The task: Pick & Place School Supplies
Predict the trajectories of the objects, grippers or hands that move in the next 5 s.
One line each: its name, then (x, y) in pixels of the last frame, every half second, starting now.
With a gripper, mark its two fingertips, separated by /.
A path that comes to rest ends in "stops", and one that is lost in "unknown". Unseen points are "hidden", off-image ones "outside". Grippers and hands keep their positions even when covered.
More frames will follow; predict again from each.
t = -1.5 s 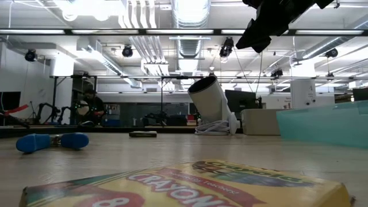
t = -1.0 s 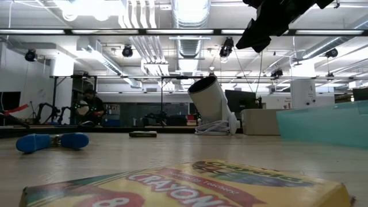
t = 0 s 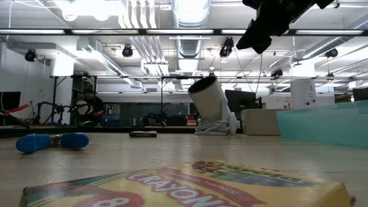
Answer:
robot's left gripper: outside outside outside outside outside outside outside (71, 25)/(78, 19) (66, 67)/(76, 65) (50, 88)/(64, 86) (29, 109)/(50, 108)

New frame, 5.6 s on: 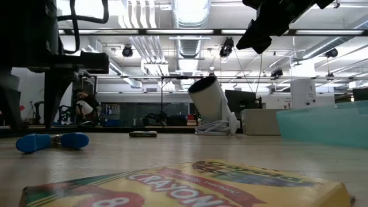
blue-handled pliers: (52, 142) (52, 142) (50, 141) (54, 131) (56, 108) (54, 82) (67, 60) (68, 50) hidden hidden hidden
robot's left gripper: (14, 128)/(45, 126) (12, 144)/(43, 141) (18, 150)/(33, 148) (27, 144)/(38, 142) (29, 114)/(39, 113) (40, 91)/(45, 90) (59, 74)/(59, 71) (47, 61)/(45, 57) outside outside outside

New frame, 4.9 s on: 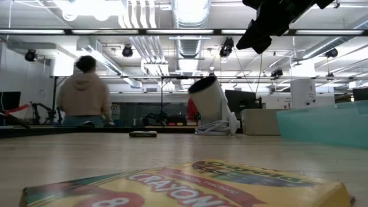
robot's left gripper: outside outside outside outside outside outside outside outside (112, 32)/(118, 28) (133, 50)/(137, 44) (135, 76)/(138, 70)

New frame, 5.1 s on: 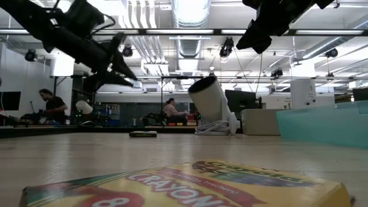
yellow crayon box: (143, 134) (143, 134) (143, 134) (143, 134) (143, 134) (144, 134) (144, 135) (144, 135) (144, 135) (139, 137) (114, 141)
robot's left gripper: (133, 83)/(137, 78) (136, 105)/(141, 100) (131, 119)/(136, 115) (131, 130)/(136, 126) (130, 131)/(135, 127) (136, 132)/(141, 128) (137, 132)/(140, 130) (138, 132)/(139, 131) (141, 134)/(143, 132) (145, 139)/(147, 137) (147, 144)/(149, 142)

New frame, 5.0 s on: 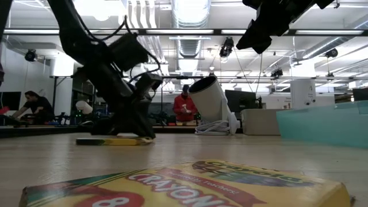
yellow crayon box: (114, 141) (110, 142) (108, 143) (108, 143) (108, 143) (108, 143) (108, 143) (108, 143) (125, 145) (161, 147) (164, 147)
robot's left gripper: (147, 144)/(149, 142) (157, 120)/(159, 118) (126, 104)/(128, 102) (114, 94)/(115, 91) (111, 95)/(111, 93) (112, 87)/(111, 85) (89, 126)/(89, 125) (80, 138)/(81, 137) (88, 154)/(88, 153) (124, 148)/(126, 147) (133, 144)/(134, 142)
robot's right gripper: (240, 44)/(238, 47) (240, 44)/(238, 47) (240, 44)/(238, 47) (244, 42)/(241, 45) (243, 39)/(241, 42) (225, 12)/(224, 17) (224, 9)/(223, 14) (224, 8)/(223, 14) (223, 8)/(223, 15) (224, 21)/(225, 28) (239, 23)/(239, 30)

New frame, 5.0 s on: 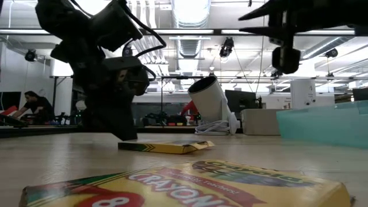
robot's left gripper: (133, 144)/(134, 142) (145, 139)/(146, 138) (143, 140)/(144, 139) (143, 140)/(144, 139) (147, 138)/(149, 137) (148, 138)/(150, 137) (147, 138)/(148, 137) (146, 139)/(147, 138) (135, 124)/(135, 122) (137, 128)/(138, 126) (136, 130)/(137, 128)
robot's right gripper: (239, 23)/(239, 30) (246, 25)/(247, 33) (207, 4)/(209, 14) (232, 41)/(235, 49) (229, 82)/(233, 90) (223, 95)/(228, 102) (224, 114)/(231, 121) (216, 117)/(222, 123) (214, 122)/(220, 128) (195, 111)/(201, 117) (181, 91)/(187, 98)

